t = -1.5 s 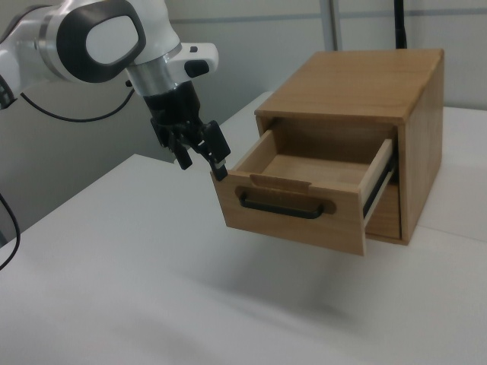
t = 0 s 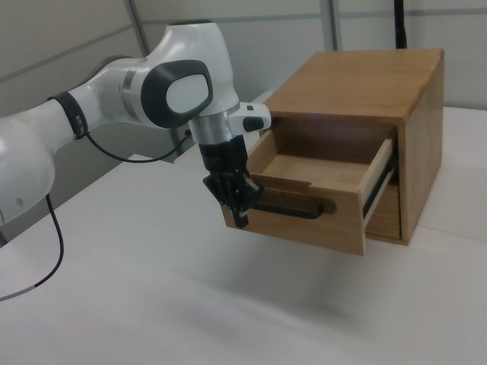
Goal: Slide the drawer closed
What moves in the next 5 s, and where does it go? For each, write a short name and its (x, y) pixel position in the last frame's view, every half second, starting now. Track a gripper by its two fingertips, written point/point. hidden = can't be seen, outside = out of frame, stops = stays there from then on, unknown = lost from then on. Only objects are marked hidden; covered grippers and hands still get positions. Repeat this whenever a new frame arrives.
wooden drawer with black handle: (308, 189) (317, 177) (325, 167) (328, 160) (332, 153) (335, 148) stops
gripper: (243, 227)/(243, 226) (266, 208)/(266, 208) (298, 174)/(298, 174) (315, 154)/(315, 154) (311, 160)/(311, 160) (258, 169)/(258, 169) (203, 189)/(203, 189) (212, 190)/(195, 184) (224, 190)/(190, 178) stops

